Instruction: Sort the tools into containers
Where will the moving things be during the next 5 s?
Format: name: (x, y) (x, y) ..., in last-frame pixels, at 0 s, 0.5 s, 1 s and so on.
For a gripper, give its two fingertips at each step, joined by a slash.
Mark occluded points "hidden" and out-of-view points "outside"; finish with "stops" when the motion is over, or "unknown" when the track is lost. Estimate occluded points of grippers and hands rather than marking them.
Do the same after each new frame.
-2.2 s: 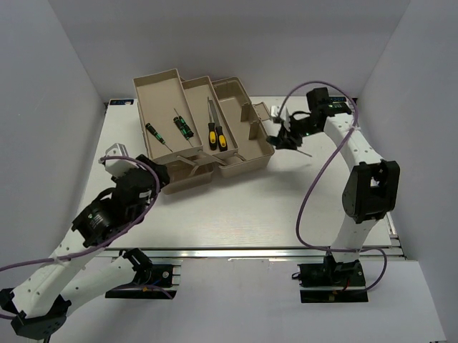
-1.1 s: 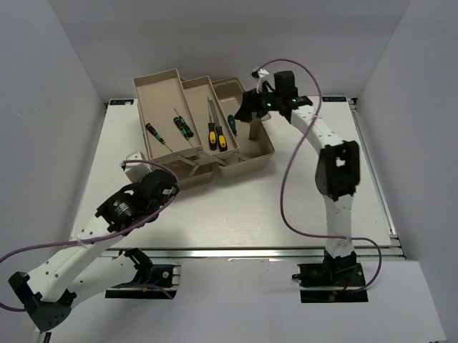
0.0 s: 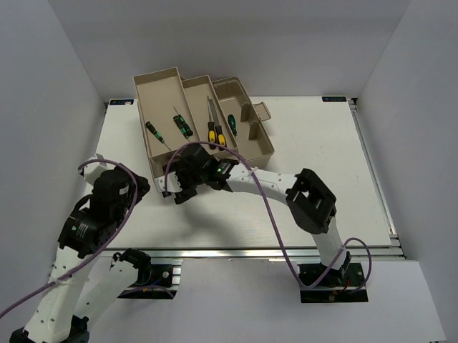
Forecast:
beige toolbox with translucent lid: (203, 131) (204, 130) (206, 123) (208, 124) (210, 123) (222, 117) (236, 112) (230, 116) (217, 122) stops
robot's left gripper: (132, 190)/(145, 178) (157, 204)/(158, 203) (180, 208)/(181, 208) (179, 168)/(180, 166) (181, 153)/(182, 152) (182, 128)/(182, 127) (222, 110)/(222, 109) (220, 115)/(222, 112) (172, 105)/(180, 100) (170, 110)/(180, 106) (172, 111)/(181, 107)
robot's right gripper: (176, 192)/(169, 172) (175, 185)/(175, 185) (189, 162)/(190, 161) (194, 167)/(194, 165) (219, 161)/(221, 149) (294, 120)/(294, 120) (271, 143)/(271, 143) (255, 151)/(255, 151) (253, 158)/(253, 158) (258, 142)/(258, 142) (250, 135)/(250, 135)

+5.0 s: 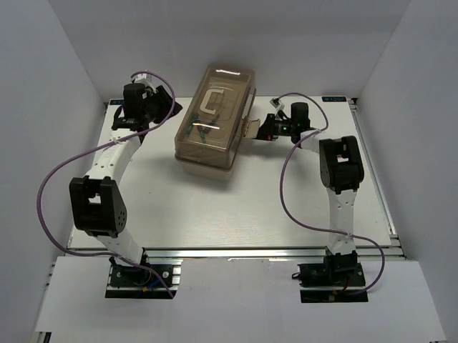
robot's left gripper: (171, 111)/(181, 107) (178, 113)/(187, 109) (181, 114)/(190, 109) (188, 111)/(196, 106) (188, 110)/(196, 106) (188, 110)/(196, 106) (188, 110)/(196, 106) (189, 110)/(197, 106) (189, 109)/(197, 105) stops
robot's right gripper: (251, 136)/(251, 136) (250, 125)/(250, 125) (248, 131)/(249, 131) (245, 134)/(245, 134) (246, 132)/(246, 132) (243, 135)/(243, 135) (243, 134)/(244, 134) (244, 134)/(244, 134) (245, 132)/(245, 132) (246, 128)/(246, 128) (249, 128)/(249, 128)

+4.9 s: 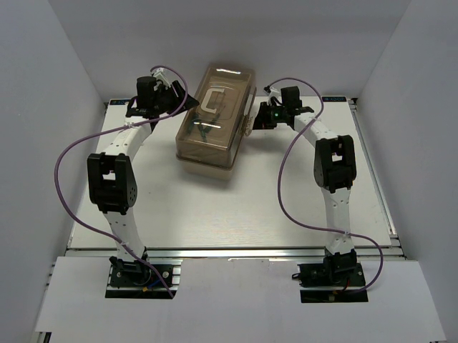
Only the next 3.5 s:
robot's right gripper: (249, 128)/(249, 128) (249, 130)/(249, 130) (250, 129)/(250, 129) (251, 128)/(251, 128) (245, 119)/(245, 119) (245, 114)/(245, 114) (262, 107)/(262, 107) (249, 132)/(249, 132)

